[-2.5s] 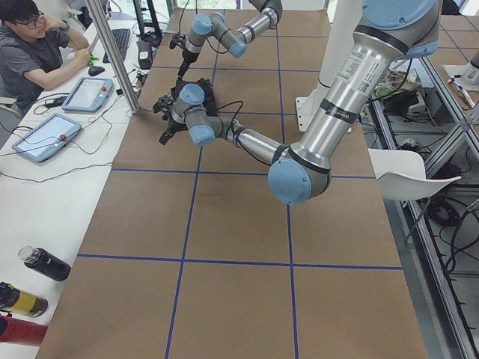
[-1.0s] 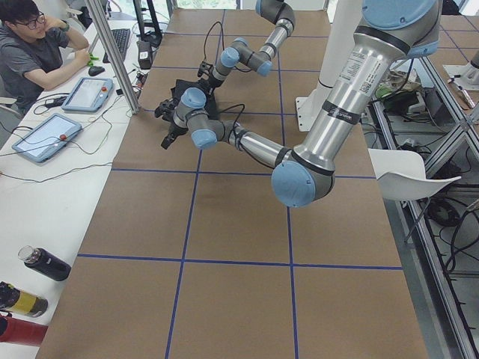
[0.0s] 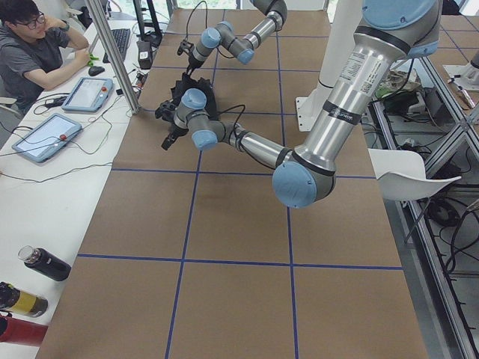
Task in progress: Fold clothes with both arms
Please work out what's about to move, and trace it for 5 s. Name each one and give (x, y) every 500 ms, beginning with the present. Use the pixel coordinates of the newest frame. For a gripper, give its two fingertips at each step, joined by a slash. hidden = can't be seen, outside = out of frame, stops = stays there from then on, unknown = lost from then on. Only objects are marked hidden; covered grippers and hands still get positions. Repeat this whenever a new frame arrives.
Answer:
robot's right gripper: (185, 75)/(185, 75) (170, 74)/(170, 73) (164, 76)/(166, 72) (171, 83)/(176, 73) (191, 97)/(194, 85) (199, 100)/(198, 89) (196, 94)/(196, 92) (184, 85)/(184, 85) (178, 86)/(178, 86) (194, 96)/(194, 85) (202, 101)/(202, 89)

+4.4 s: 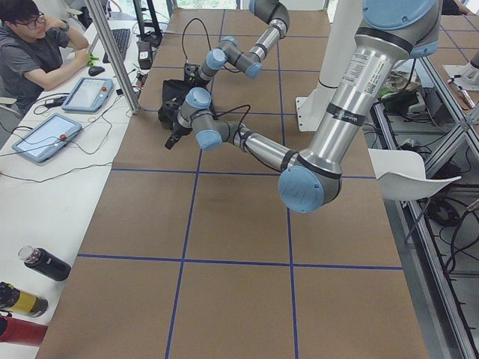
robot's left gripper: (168, 148)/(180, 134) (170, 149)/(181, 136) (170, 150)/(182, 136) (170, 150)/(182, 136) (170, 150)/(182, 136) (170, 149)/(182, 136) (171, 146)/(182, 133) (172, 145)/(183, 132) (175, 144)/(187, 131) (166, 146)/(181, 135) (159, 180)/(174, 166)
robot's right gripper: (190, 93)/(190, 84) (202, 101)/(202, 89) (201, 98)/(200, 91) (199, 94)/(199, 93) (192, 88)/(192, 88) (176, 84)/(176, 84) (170, 84)/(170, 84) (165, 83)/(166, 75) (177, 67)/(177, 55) (203, 42)/(202, 33) (224, 21)/(222, 13)

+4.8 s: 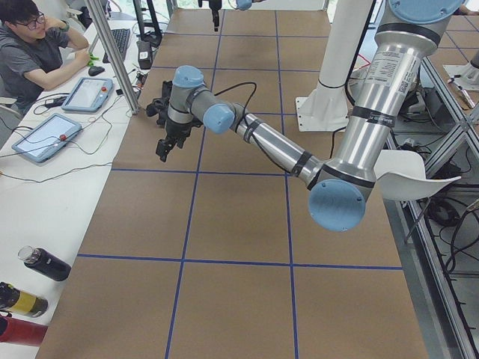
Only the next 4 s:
robot's left gripper: (163, 163)/(178, 151) (151, 211)/(166, 194) (183, 250)/(194, 226) (200, 257)/(208, 231) (199, 253)/(208, 228) (201, 254)/(210, 229) (202, 255)/(210, 230) (204, 260)/(212, 234) (204, 261)/(212, 235)
robot's right gripper: (217, 29)/(215, 21) (235, 10)/(233, 2) (248, 6)/outside stops

